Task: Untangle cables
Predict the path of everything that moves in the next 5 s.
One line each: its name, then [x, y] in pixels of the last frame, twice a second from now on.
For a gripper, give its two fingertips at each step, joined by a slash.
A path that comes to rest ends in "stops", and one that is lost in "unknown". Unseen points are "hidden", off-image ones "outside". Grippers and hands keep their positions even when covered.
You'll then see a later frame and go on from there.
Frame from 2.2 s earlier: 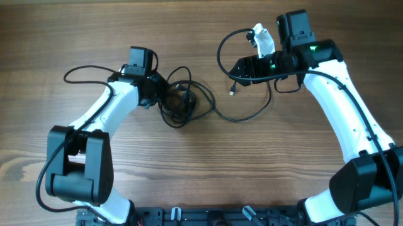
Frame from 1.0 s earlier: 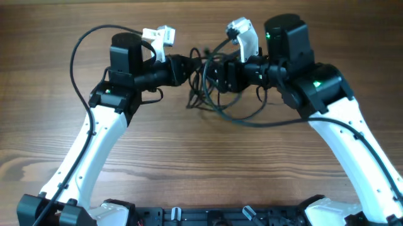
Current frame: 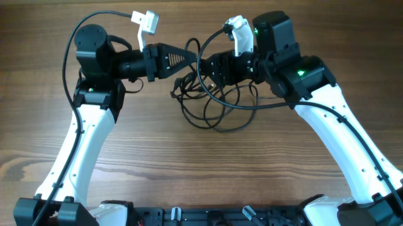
thick black cable: [203, 89] [202, 84] [202, 80] [201, 75] [198, 87] [201, 97] [206, 102] [207, 104] [207, 104] [207, 103] [204, 88]
thin black cable: [203, 98] [203, 95] [204, 92] [205, 88] [206, 95] [199, 107] [195, 117] [195, 118] [196, 118] [196, 117] [190, 99]
black cable with silver plug: [228, 108] [228, 108] [228, 108] [228, 108] [229, 112] [232, 118] [234, 122] [234, 122] [234, 122] [234, 122] [227, 115]
robot's left gripper: [195, 57]/[195, 57] [193, 46]/[193, 46] [192, 45]/[192, 45] [191, 43]/[191, 43] [169, 64]/[169, 63] [141, 84]/[144, 81] [155, 92]/[172, 83] [181, 114]/[195, 114] [184, 116]/[195, 116] [190, 119]/[195, 118] [191, 89]/[191, 88]
robot's right gripper: [202, 66]/[220, 60] [207, 63]/[220, 60] [203, 72]/[217, 62] [207, 88]/[212, 84] [214, 78]/[214, 78] [218, 52]/[218, 52] [226, 55]/[227, 55] [226, 55]/[226, 55] [226, 57]/[226, 57] [226, 57]/[226, 57] [232, 65]/[232, 65]

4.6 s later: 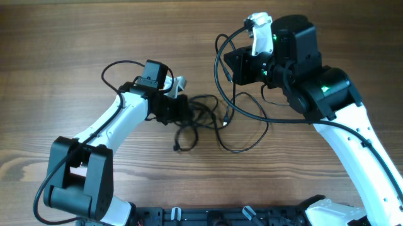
thick black cable: [207, 102] [203, 85] [198, 72] [236, 68] [227, 78] [213, 90] [208, 76] [201, 69] [196, 66] [190, 66] [188, 66]
thin black cable: [195, 117] [189, 94] [167, 85] [186, 78] [187, 93] [184, 96] [179, 71] [174, 67] [170, 66] [165, 66] [161, 66]
black cable with silver plug: [234, 122] [225, 113] [208, 102] [219, 105] [221, 108] [218, 102] [206, 83] [194, 71] [188, 66] [185, 67] [182, 68]
robot's left gripper: [193, 115]/[194, 115] [177, 76]/[178, 76] [131, 83]/[131, 83] [130, 85]/[130, 85] [145, 85]/[145, 85] [149, 79]/[149, 78] [141, 25]/[141, 25] [140, 16]/[140, 15] [138, 15]/[138, 15] [135, 13]/[135, 13] [134, 13]/[134, 13]
robot's right gripper: [226, 57]/[226, 57] [234, 66]/[234, 66] [252, 37]/[252, 37] outside outside [307, 33]/[307, 33] [284, 44]/[306, 46] [234, 56]/[248, 50] [202, 61]/[211, 54] [181, 81]/[189, 72] [169, 85]/[176, 75]

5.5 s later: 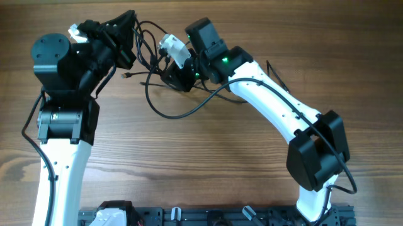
thick black cable: [189, 66] [192, 82] [205, 110] [206, 110] [207, 110] [208, 109] [207, 109] [205, 86] [202, 68] [196, 59] [190, 50]
thin black cable: [159, 66] [173, 78] [176, 112] [177, 112] [178, 112] [181, 111] [179, 113] [182, 87] [185, 76] [189, 87] [192, 97]
black cable with silver plug: [179, 69] [188, 78] [196, 94] [197, 94] [198, 94] [199, 94] [199, 94] [199, 78] [200, 73] [204, 82] [208, 92]
robot's left gripper: [134, 14]/[134, 14] [129, 46]/[129, 43] [134, 75]/[139, 66] [149, 106]/[152, 102] [147, 110]/[152, 102] [154, 110]/[158, 104] [151, 105]/[151, 105] [156, 61]/[157, 61] [157, 46]/[157, 46] outside outside
robot's right gripper: [163, 78]/[165, 74] [178, 85]/[178, 85] [194, 82]/[194, 81] [201, 82]/[214, 77] [203, 84]/[216, 78] [203, 83]/[216, 78] [204, 83]/[215, 78] [199, 72]/[208, 66] [184, 76]/[194, 68] [198, 62]/[212, 56] [196, 59]/[209, 52]

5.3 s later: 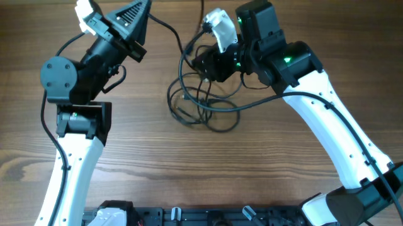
thick black cable: [186, 44] [184, 42] [183, 44] [183, 49] [183, 45] [183, 41] [216, 54] [250, 68] [283, 82] [283, 100] [286, 104]
thin black cable: [194, 104] [194, 104] [193, 103] [191, 102] [198, 109] [205, 116] stops
black cable with silver plug: [211, 97] [211, 97] [211, 94] [212, 86] [214, 86] stops
robot's left gripper: [148, 0]/[148, 0] [145, 2]/[145, 1] [148, 12]/[148, 12] [139, 57]/[139, 57] [144, 56]/[144, 56] [137, 68]/[137, 68] [133, 70]/[133, 70] [163, 31]/[163, 31] [235, 65]/[235, 65] [231, 96]/[244, 88] [222, 95]/[237, 85]
robot's right gripper: [193, 63]/[205, 54] [185, 74]/[196, 59] [194, 69]/[194, 69] [205, 23]/[206, 23] outside outside outside outside [315, 30]/[315, 30] [271, 72]/[280, 73] [260, 66]/[284, 65]

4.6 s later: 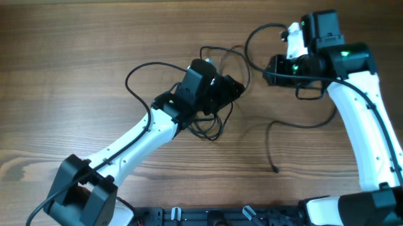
thick black cable: [283, 104] [286, 104] [286, 104] [289, 104] [300, 124] [310, 83] [353, 55] [360, 63] [359, 57] [359, 53] [359, 50]
robot's left gripper: [229, 96]/[243, 87] [217, 96]/[232, 85] [204, 93]/[219, 81] [199, 94]/[220, 78] stops
robot's right gripper: [263, 76]/[278, 77] [261, 63]/[285, 60] [256, 55]/[274, 51] [266, 58]/[266, 58] [291, 81]/[292, 81] outside outside outside [386, 13]/[387, 13] [313, 32]/[343, 37] [287, 21]/[316, 21]

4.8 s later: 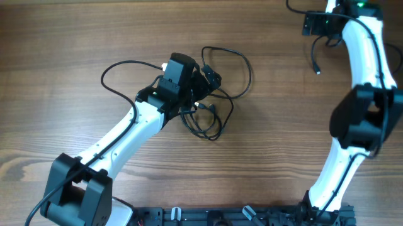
thin black cable: [205, 117] [205, 117] [205, 117] [205, 117] [205, 117] [206, 112] [208, 104] [209, 96] [219, 61] [242, 43] [293, 62]
robot's left gripper: [198, 95]/[220, 78] [198, 95]/[220, 78] [190, 94]/[212, 77] [145, 81]/[167, 62] [124, 85]/[147, 64] stops
robot's right gripper: [305, 26]/[335, 28] [265, 42]/[289, 42] [246, 70]/[266, 71] [229, 86]/[243, 86] [222, 100]/[239, 100] [222, 108]/[228, 108] [216, 87]/[217, 87] [214, 72]/[214, 72] [237, 14]/[237, 14] outside outside

